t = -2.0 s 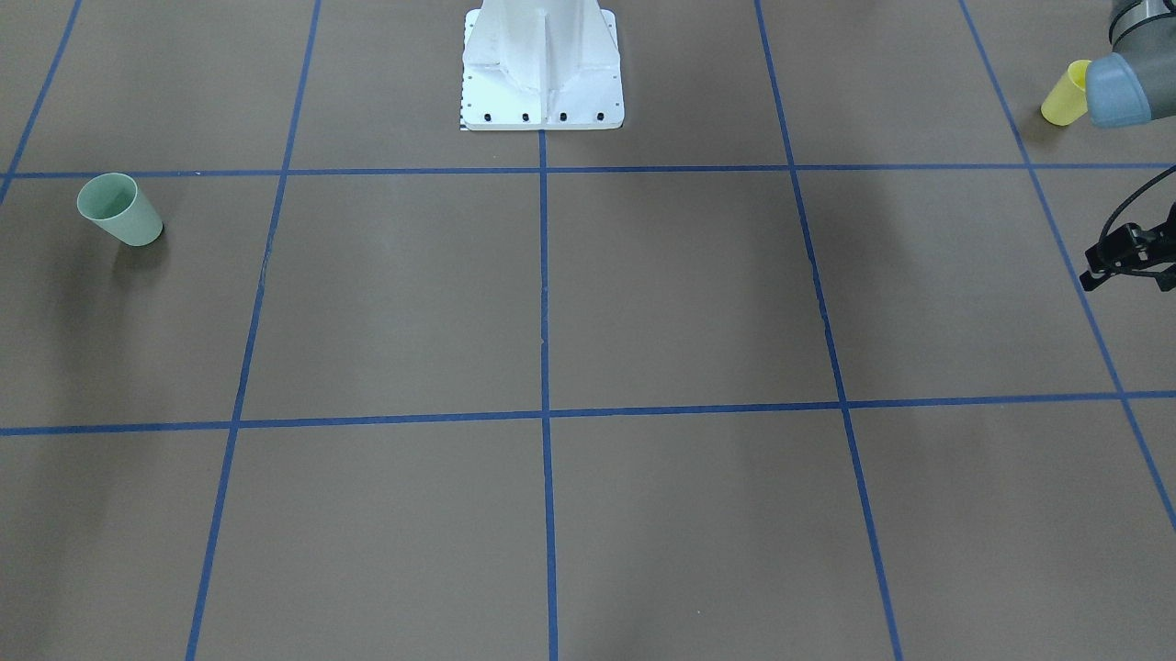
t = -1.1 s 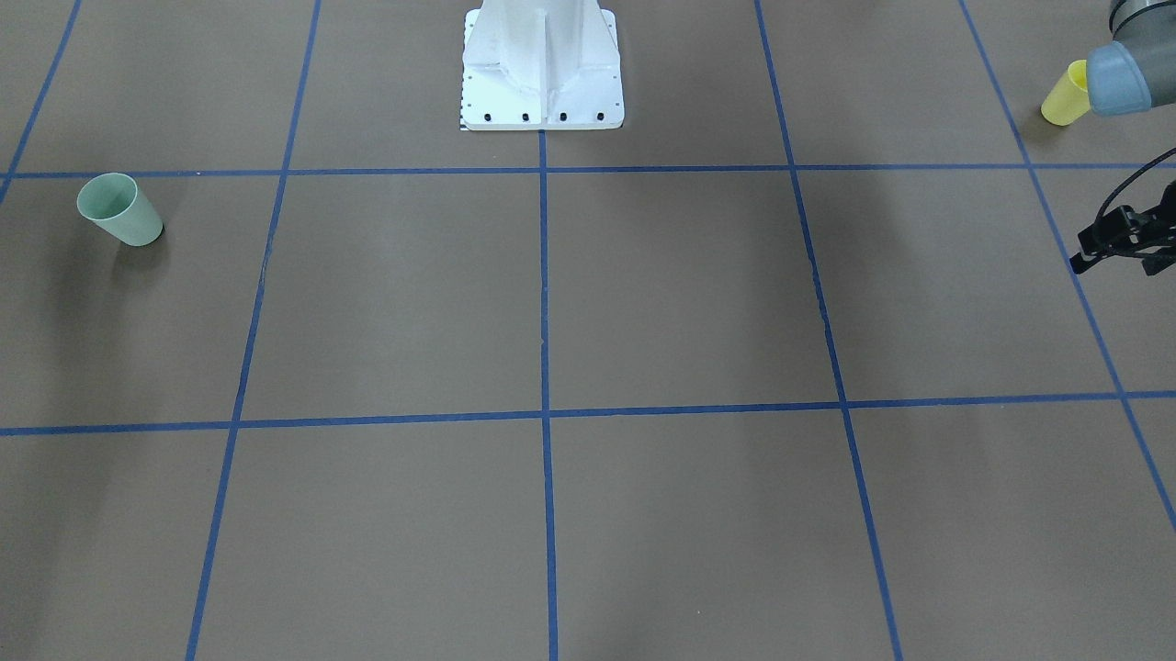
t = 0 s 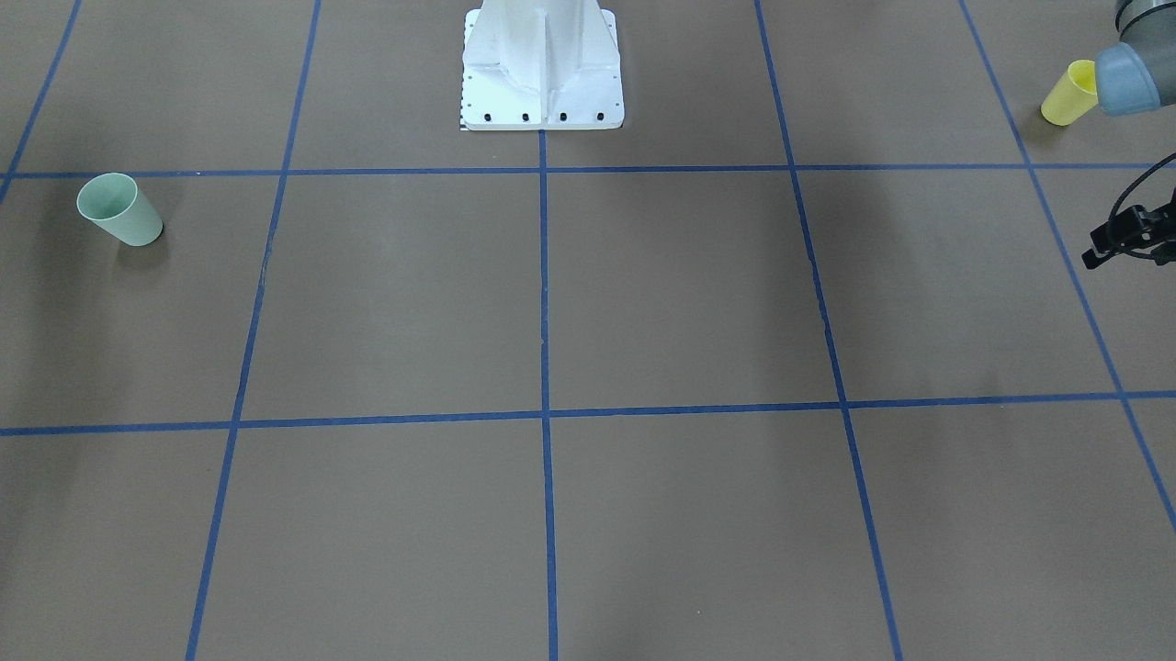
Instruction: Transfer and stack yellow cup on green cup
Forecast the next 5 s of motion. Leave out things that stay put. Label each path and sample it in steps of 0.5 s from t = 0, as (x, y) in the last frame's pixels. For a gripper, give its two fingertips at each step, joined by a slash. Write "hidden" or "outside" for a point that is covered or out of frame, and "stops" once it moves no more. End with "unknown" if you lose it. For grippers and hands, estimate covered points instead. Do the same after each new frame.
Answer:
robot's left gripper: (1150, 262)/(1087, 264) (1143, 252)/(1087, 267) (1146, 234)/(1105, 264) (1141, 216)/(1122, 259) (1105, 206)/(1096, 253) (1054, 185)/(1057, 235) (1054, 125)/(1069, 176) (1067, 95)/(1096, 139) (1046, 87)/(1084, 122) (1047, 79)/(1086, 113) (1058, 76)/(1093, 111)
robot's right gripper: outside outside outside outside outside (12, 319)/outside (31, 322)/outside (43, 324)/outside stops

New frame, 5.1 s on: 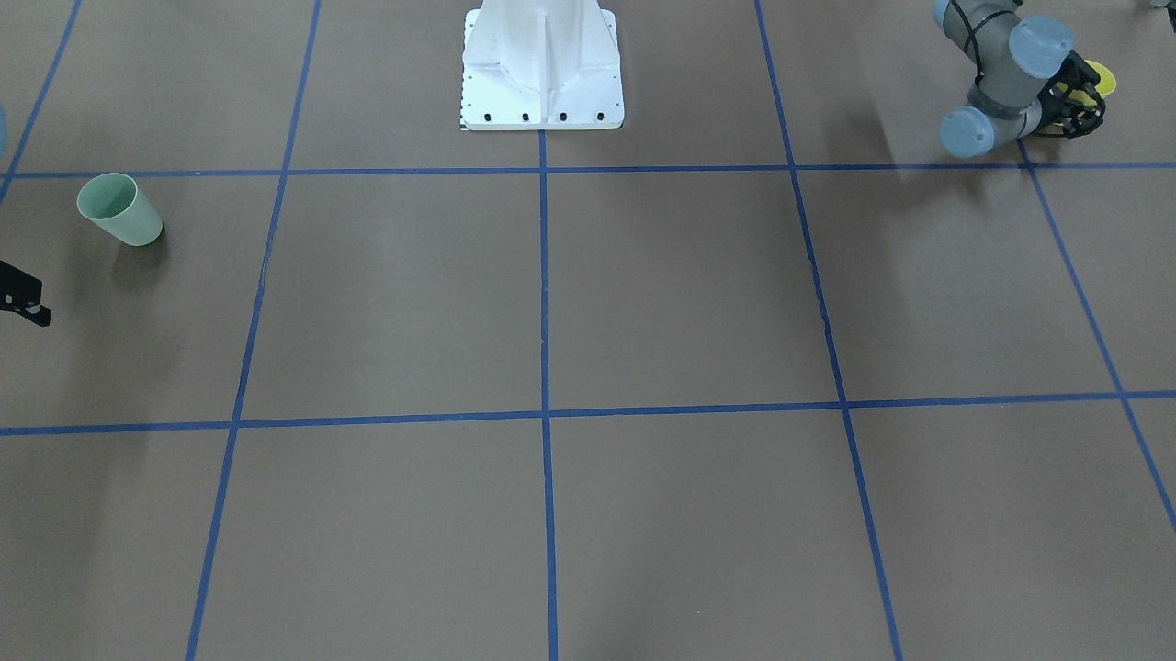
yellow cup: (1080, 92) (1082, 92) hidden hidden hidden hidden hidden (944, 453) (750, 449) (628, 364) (505, 279)
robot's left gripper: (1063, 73)/(1099, 108) (1066, 71)/(1101, 106) (1076, 73)/(1102, 100) (1144, 46)/(1166, 76) outside outside outside/(1151, 363) (961, 481)/(914, 492) (741, 472)/(689, 464) (565, 374)/(521, 344) (507, 317)/(471, 284)
robot's right gripper: (46, 321)/outside (47, 320)/outside (49, 318)/outside (50, 317)/outside (54, 321)/outside (54, 323)/outside (58, 334)/outside (85, 389)/(1, 410) (140, 407)/(57, 425) (222, 394)/(143, 408) (339, 350)/(266, 363)

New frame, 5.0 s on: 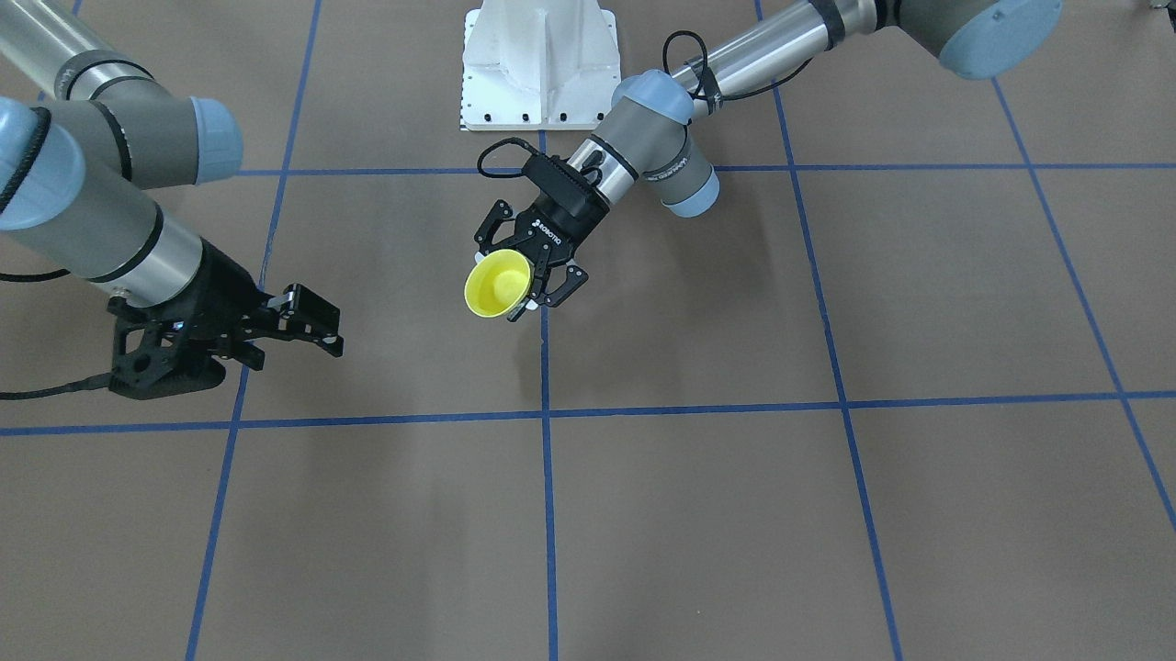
yellow cup: (505, 279) (485, 242) (472, 221) (463, 211) (454, 206) (448, 202) (443, 201) (428, 200) (412, 198) (358, 198) (231, 203)
robot's left gripper: (507, 317)/(471, 284) (483, 282)/(450, 247) (466, 256)/(436, 220) (454, 244)/(424, 206) (445, 237)/(416, 199) (446, 238)/(416, 200) (446, 238)/(416, 200) (446, 237)/(416, 199) (452, 230)/(411, 175) (461, 227)/(421, 171) (501, 269)/(448, 221)
robot's right gripper: (339, 350)/(266, 363) (427, 283)/(363, 309) (453, 241)/(392, 271) (443, 229)/(387, 255) (441, 219)/(392, 242) (436, 208)/(396, 228) (432, 207)/(403, 221) (423, 210)/(414, 214) (410, 201)/(402, 205) (352, 213)/(349, 214) (218, 222)/(215, 223)

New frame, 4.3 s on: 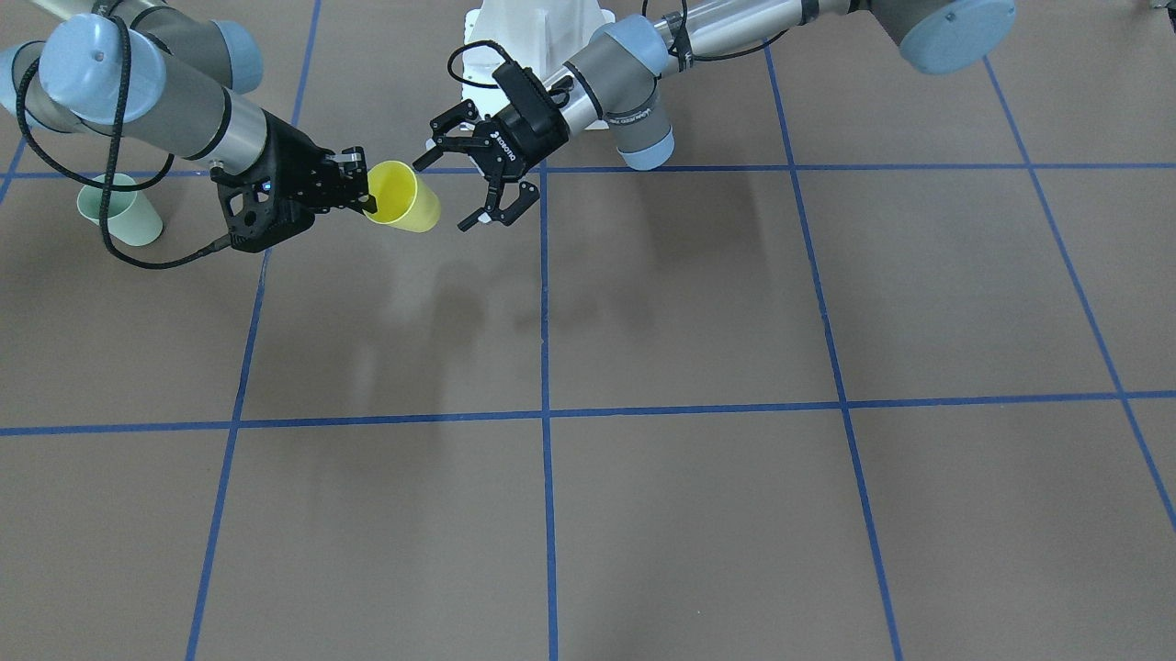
yellow cup: (402, 196) (276, 202) (149, 207) (116, 199) (101, 189) (87, 179) (85, 177) (86, 176) (95, 185) (103, 193) (112, 202)
robot's left gripper: (457, 225)/(416, 169) (476, 245)/(430, 191) (575, 347)/(512, 313) (681, 462)/(609, 439) (702, 476)/(629, 456) (704, 475)/(631, 455) (701, 472)/(629, 453) (700, 472)/(628, 452) (704, 473)/(632, 455) (775, 508)/(699, 497) (950, 534)/(869, 532)
robot's right gripper: (378, 206)/(373, 208) (275, 226)/(272, 227) (116, 204)/(114, 204) (38, 171)/(36, 171) (48, 168)/(46, 168) (49, 168)/(46, 167) (50, 167)/(47, 167) (51, 167)/(49, 167) (66, 173)/(36, 170) (79, 212)/(19, 206) (51, 317)/outside

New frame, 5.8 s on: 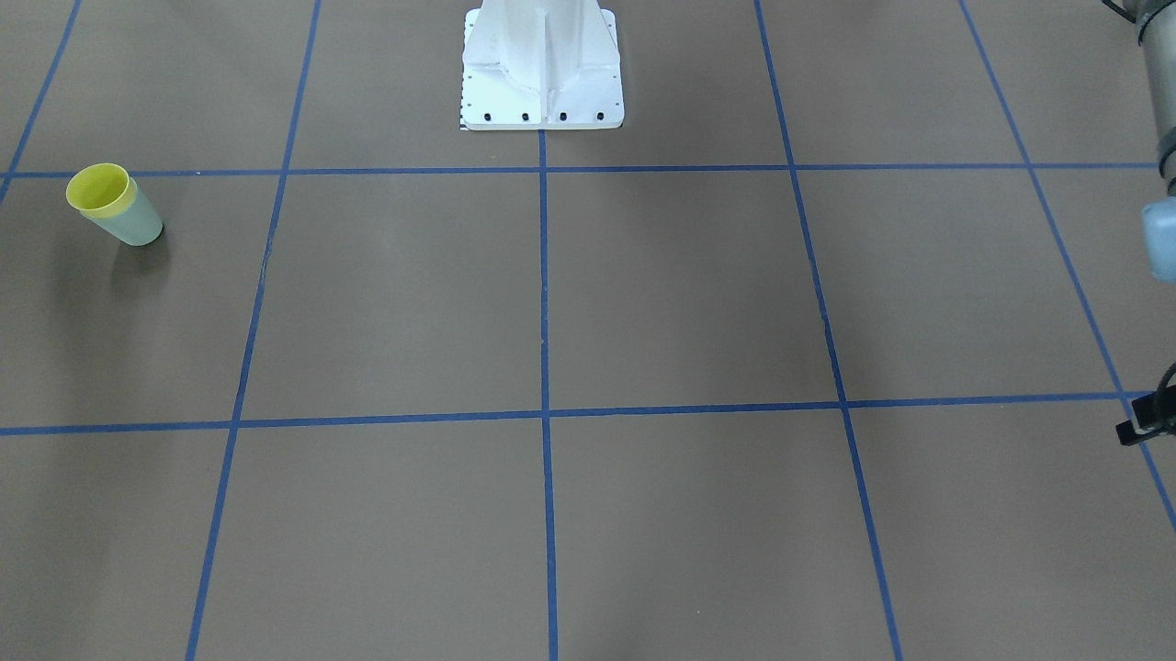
robot's left gripper: outside/(1120, 438) outside outside outside outside outside outside outside outside outside/(1174, 328) outside/(1173, 326)

